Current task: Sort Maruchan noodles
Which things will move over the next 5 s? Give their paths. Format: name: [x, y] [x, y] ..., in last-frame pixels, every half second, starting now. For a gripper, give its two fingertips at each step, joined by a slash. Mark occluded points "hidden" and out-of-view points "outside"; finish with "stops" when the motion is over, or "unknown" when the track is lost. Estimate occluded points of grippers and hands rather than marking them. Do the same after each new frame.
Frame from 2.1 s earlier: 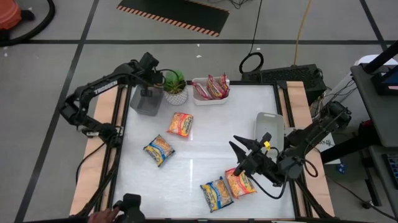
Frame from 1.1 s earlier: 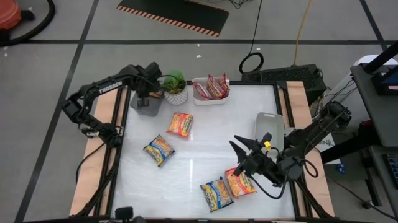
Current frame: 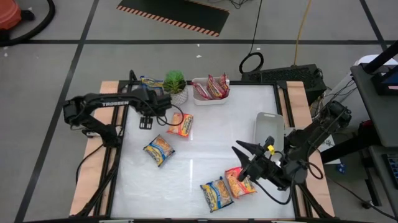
blue noodle packet: [151, 87] [152, 87] [139, 86] stops
robot's left gripper: [149, 108]/[147, 118] [147, 112]/[147, 115] [145, 110]/[145, 111] [146, 111]/[146, 112] [143, 106]/[144, 111] [141, 114]/[144, 119] [149, 132]/[154, 136] [149, 148]/[154, 151] [144, 160]/[148, 164] [140, 155]/[147, 162] [142, 146]/[150, 156]
robot's right gripper: [233, 147]/[237, 142] [233, 147]/[237, 142] [231, 142]/[235, 137] [230, 143]/[233, 138] [230, 143]/[233, 138] [229, 142]/[233, 137] [229, 146]/[233, 141] [227, 184]/[227, 176] [223, 198]/[222, 191] [221, 200]/[220, 193] [218, 195]/[217, 188]

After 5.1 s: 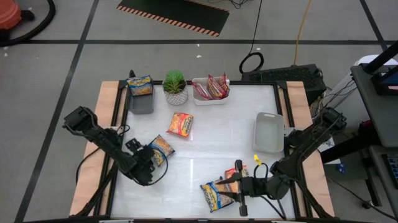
blue noodle packet: [159, 151] [164, 148] [169, 145] [172, 147] [177, 154] [180, 160] [182, 166] [184, 171] [183, 168] [184, 164] [184, 159]
robot's left gripper: [143, 145]/[150, 156] [147, 142]/[152, 151] [155, 142]/[156, 146] [157, 141]/[157, 141] [170, 142]/[171, 142] [174, 148]/[174, 148] [180, 157]/[180, 157] [181, 158]/[181, 158] [181, 156]/[181, 156] [180, 151]/[181, 158] [171, 157]/[173, 167]
robot's right gripper: [216, 192]/[216, 184] [210, 183]/[210, 176] [209, 180]/[209, 173] [207, 166]/[208, 160] [202, 166]/[205, 155] [195, 164]/[198, 153] [192, 169]/[193, 157] [188, 172]/[189, 162] [189, 171]/[190, 167] [191, 168]/[191, 164] [193, 160]/[193, 155]

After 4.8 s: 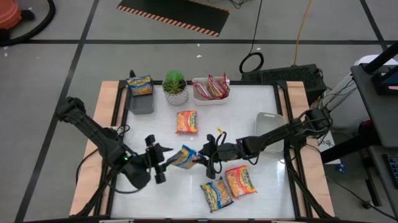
blue noodle packet: [184, 158] [183, 160] [185, 165] [186, 168] [187, 169] [188, 170] [188, 170] [185, 166] [172, 142] [154, 106] [141, 89]
robot's left gripper: [174, 149]/[177, 159] [170, 159]/[171, 170] [174, 163]/[175, 174] [180, 160]/[181, 170] [183, 163]/[184, 173] [184, 166]/[184, 173] [183, 169]/[182, 173] [183, 168]/[182, 173] [168, 140]/[168, 144] [149, 104]/[150, 108] [138, 88]/[140, 91]
robot's right gripper: [192, 160]/[193, 156] [192, 163]/[192, 158] [192, 168]/[192, 164] [192, 170]/[192, 165] [193, 169]/[192, 164] [193, 169]/[193, 164] [193, 169]/[192, 164] [201, 168]/[201, 157] [216, 163]/[216, 151] [220, 159]/[220, 146] [219, 157]/[220, 144]

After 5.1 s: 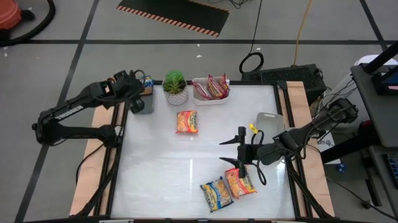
blue noodle packet: [139, 87] hidden hidden hidden [142, 96] [142, 98] [142, 100] stops
robot's left gripper: [138, 87]/[139, 90] [140, 88]/[141, 91] [140, 90]/[141, 93] [140, 91]/[140, 94] [140, 88]/[141, 91] [139, 80]/[141, 88] [136, 84]/[140, 92] [153, 102]/[157, 111] [169, 124]/[172, 134] [176, 146]/[179, 156] [196, 172]/[196, 185]
robot's right gripper: [219, 157]/[220, 144] [219, 157]/[220, 144] [220, 157]/[220, 144] [221, 157]/[221, 144] [221, 157]/[221, 144] [221, 157]/[221, 144] [221, 157]/[221, 144] [221, 157]/[221, 145] [220, 158]/[221, 146] [219, 180]/[219, 168] [218, 209]/[216, 198]

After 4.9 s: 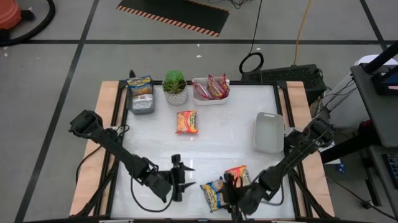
blue noodle packet: [216, 195] [216, 195] [216, 195] [216, 195] [216, 193] [216, 191] [213, 183] [210, 178] [209, 178] [209, 175] [208, 172]
robot's left gripper: [195, 169]/[196, 181] [191, 187]/[190, 199] [193, 183]/[192, 196] [192, 182]/[190, 194] [192, 181]/[191, 193] [192, 181]/[191, 193] [192, 180]/[191, 193] [188, 178]/[188, 189] [186, 187]/[184, 199] [191, 184]/[189, 197] [196, 171]/[196, 189]
robot's right gripper: [217, 206]/[215, 194] [223, 215]/[222, 206] [226, 211]/[225, 206] [222, 211]/[220, 206] [222, 211]/[220, 207] [216, 211]/[214, 204] [215, 196]/[214, 193] [211, 189]/[211, 188] [210, 184]/[210, 184] [207, 175]/[207, 175] [205, 174]/[205, 174]

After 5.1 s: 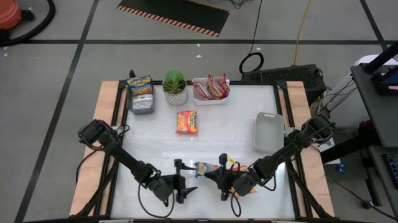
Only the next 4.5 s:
blue noodle packet: [208, 172] [209, 179] [208, 176] [205, 175] [204, 176] [207, 164] [211, 145] [209, 141] stops
robot's left gripper: [197, 169]/[198, 187] [200, 164]/[200, 182] [204, 168]/[202, 186] [203, 172]/[202, 182] [202, 174]/[202, 180] [206, 170]/[206, 176] [208, 141]/[209, 146] [206, 141]/[207, 145] stops
robot's right gripper: [205, 174]/[205, 174] [208, 180]/[208, 180] [206, 176]/[206, 176] [203, 170]/[203, 170] [203, 170]/[203, 169] [214, 177]/[214, 170] [220, 171]/[223, 165] [217, 162]/[219, 157] [213, 155]/[213, 152] [211, 147]/[210, 144]

